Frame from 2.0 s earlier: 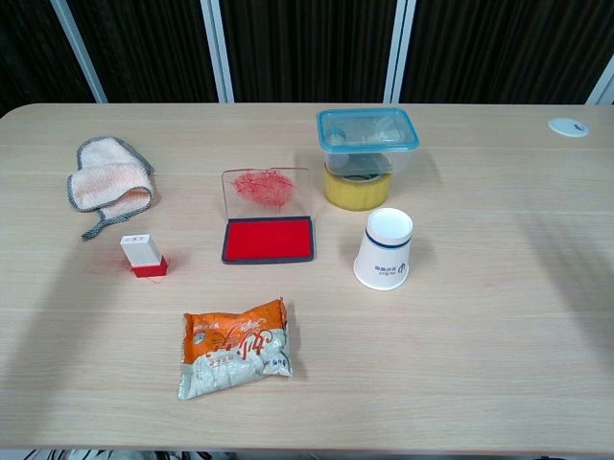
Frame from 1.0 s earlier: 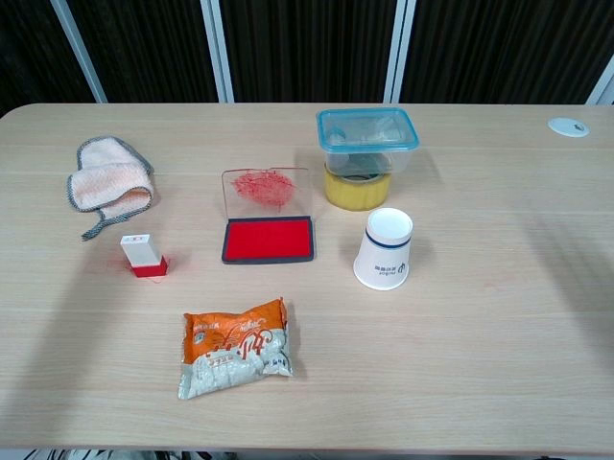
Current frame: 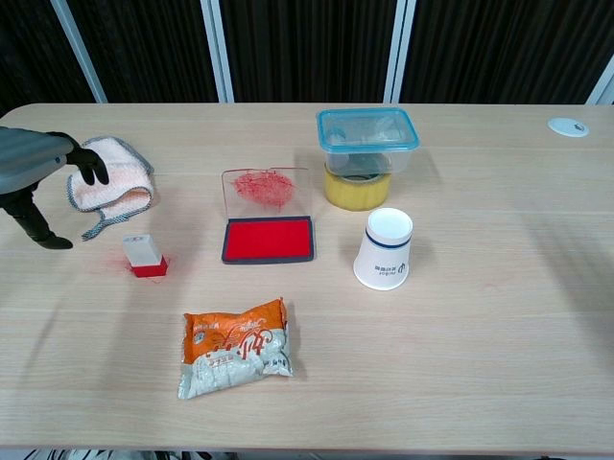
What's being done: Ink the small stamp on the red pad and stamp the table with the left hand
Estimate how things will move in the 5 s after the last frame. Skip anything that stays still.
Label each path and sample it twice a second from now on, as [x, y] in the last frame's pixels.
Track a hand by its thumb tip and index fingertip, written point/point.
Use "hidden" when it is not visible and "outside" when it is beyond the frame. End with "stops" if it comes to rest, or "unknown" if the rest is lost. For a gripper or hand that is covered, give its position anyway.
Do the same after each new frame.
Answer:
small white and red stamp: [144, 255] [144, 255] [144, 255] [144, 255] [145, 255] [155, 232] [211, 205] [234, 211] [251, 217] [251, 218] [255, 222]
left robot hand: [70, 245]/[91, 183] [106, 253]/[115, 211] [131, 259]/[132, 232] [141, 259]/[137, 238] [144, 259]/[138, 240] [154, 236]/[149, 217] [211, 208]/[205, 189] [232, 215]/[228, 194] [249, 222]/[248, 201] [249, 224]/[248, 203] [253, 228]/[252, 207]

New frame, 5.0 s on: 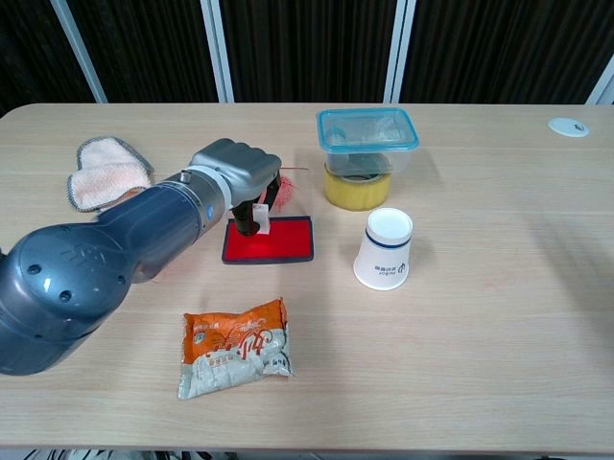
small white and red stamp: [255, 222] [255, 222] [255, 222] [258, 222] [258, 223] [261, 220] [238, 201] [187, 209] [161, 236] [159, 246] [156, 249]
left robot hand: [253, 228]/[252, 207] [253, 230]/[252, 208] [253, 230]/[252, 208] [256, 228]/[255, 206] [256, 230]/[255, 208] [260, 227]/[258, 205] [238, 206]/[233, 184] [187, 214]/[180, 191] [162, 240]/[155, 219] [159, 250]/[153, 229] [156, 253]/[151, 232]

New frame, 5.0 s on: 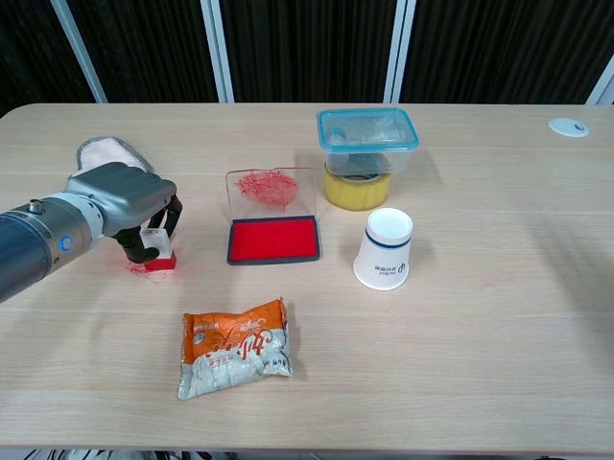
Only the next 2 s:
left robot hand: [156, 253]/[151, 232] [149, 252]/[147, 230] [142, 261]/[156, 215] [103, 230]/[126, 153] [50, 200]/[77, 93]

